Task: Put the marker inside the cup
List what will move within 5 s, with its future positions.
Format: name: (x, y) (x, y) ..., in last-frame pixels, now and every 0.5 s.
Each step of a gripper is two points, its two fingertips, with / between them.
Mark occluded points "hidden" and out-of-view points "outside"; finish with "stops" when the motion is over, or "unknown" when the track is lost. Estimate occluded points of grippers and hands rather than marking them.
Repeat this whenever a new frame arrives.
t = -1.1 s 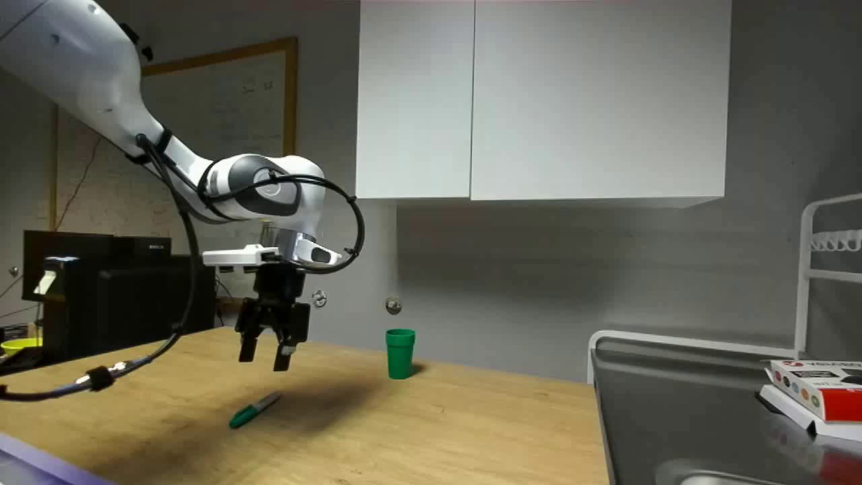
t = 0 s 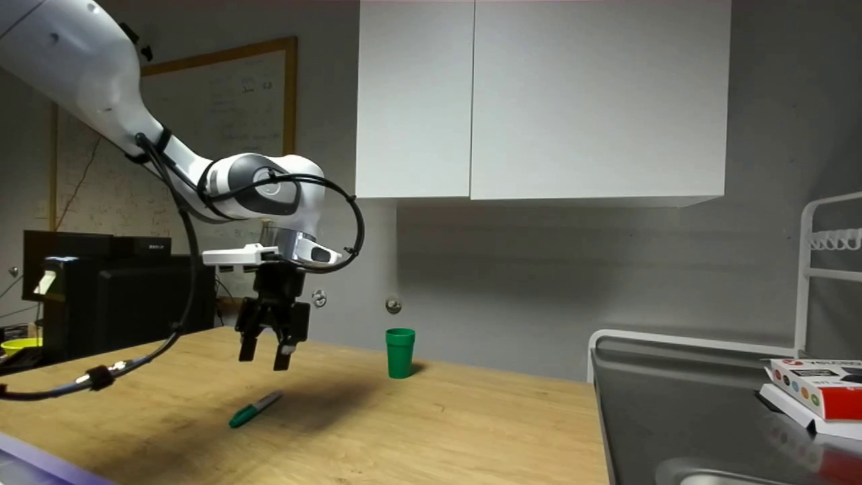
green-capped marker: (255, 411) (255, 411) (255, 411) (255, 411) (256, 411) (262, 406) (277, 377) (301, 308) (339, 292) (377, 281) (422, 291)
gripper: (279, 372)/(246, 364) (280, 362)/(243, 359) (281, 368)/(242, 368) (285, 395)/(243, 394) (281, 409)/(250, 409) (275, 405)/(266, 405) (292, 380)/(285, 381) (314, 305)/(309, 306) (351, 265)/(348, 268) (389, 276)/(386, 279) (433, 285)/(430, 288)

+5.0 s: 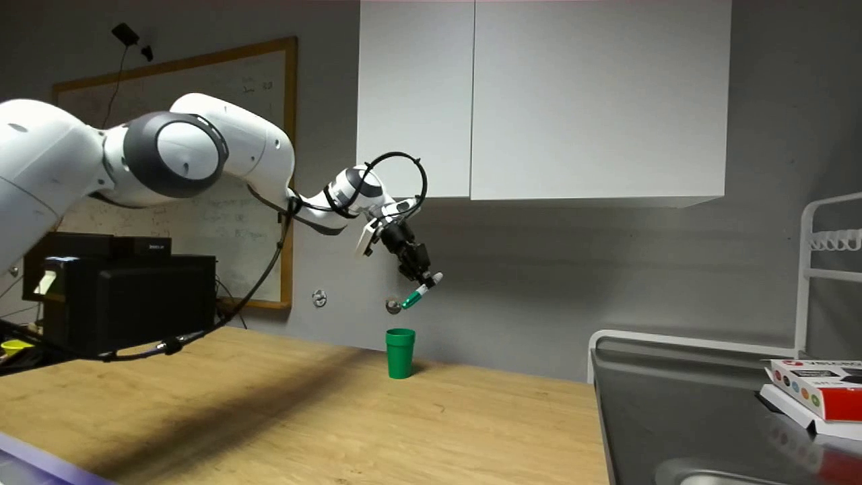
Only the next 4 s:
green-capped marker: (422, 291) (421, 297) (421, 303) (419, 307) (414, 309) (418, 310) (424, 322) (429, 343) (433, 364)
green plastic cup: (400, 353) (400, 353) (400, 353) (400, 353) (400, 353) (400, 353) (404, 354) (411, 356) (418, 358)
gripper: (433, 285)/(430, 288) (434, 296)/(432, 298) (430, 297)/(428, 299) (428, 304)/(427, 306) (421, 304)/(420, 305) (427, 305)/(426, 306) (433, 308)/(432, 309) (433, 322)/(432, 323) (431, 318)/(430, 321)

